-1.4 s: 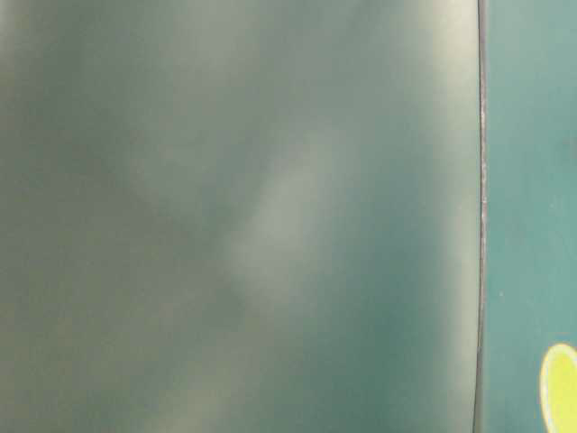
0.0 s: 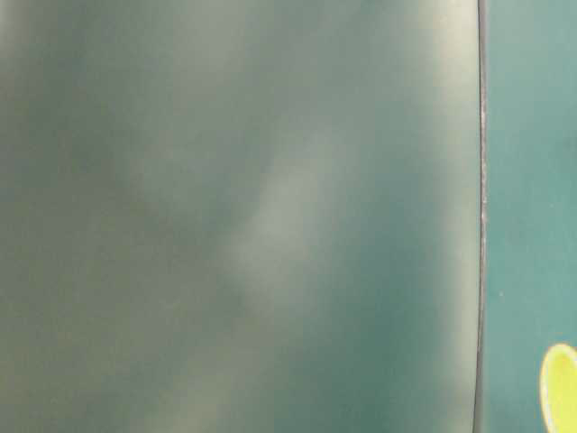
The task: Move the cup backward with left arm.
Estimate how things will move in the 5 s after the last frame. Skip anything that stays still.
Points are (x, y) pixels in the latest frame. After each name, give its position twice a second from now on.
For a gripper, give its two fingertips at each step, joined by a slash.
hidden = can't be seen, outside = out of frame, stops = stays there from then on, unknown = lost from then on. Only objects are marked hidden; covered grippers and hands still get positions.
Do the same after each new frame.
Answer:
yellow-orange plastic cup: (563, 390) (563, 390) (563, 390) (563, 390) (562, 387) (564, 384) (565, 380) (549, 360) (522, 337) (488, 324) (470, 315)
black two-finger gripper: outside outside outside outside (561, 392)/(575, 411) (568, 380)/(575, 404) (570, 375)/(575, 399) (537, 359)/(574, 364) (500, 338)/(553, 315) (475, 321)/(504, 299) (465, 305)/(481, 288)

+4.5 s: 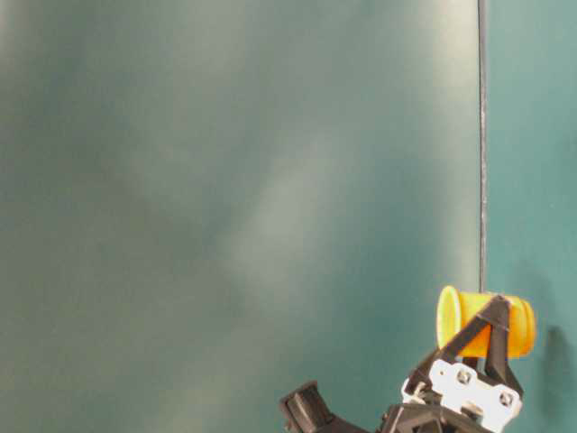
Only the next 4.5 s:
yellow-orange plastic cup: (486, 323) (469, 315) (457, 315) stops
black two-finger gripper: (473, 320)/(501, 298) (465, 305)/(480, 288) (458, 301)/(465, 289) stops

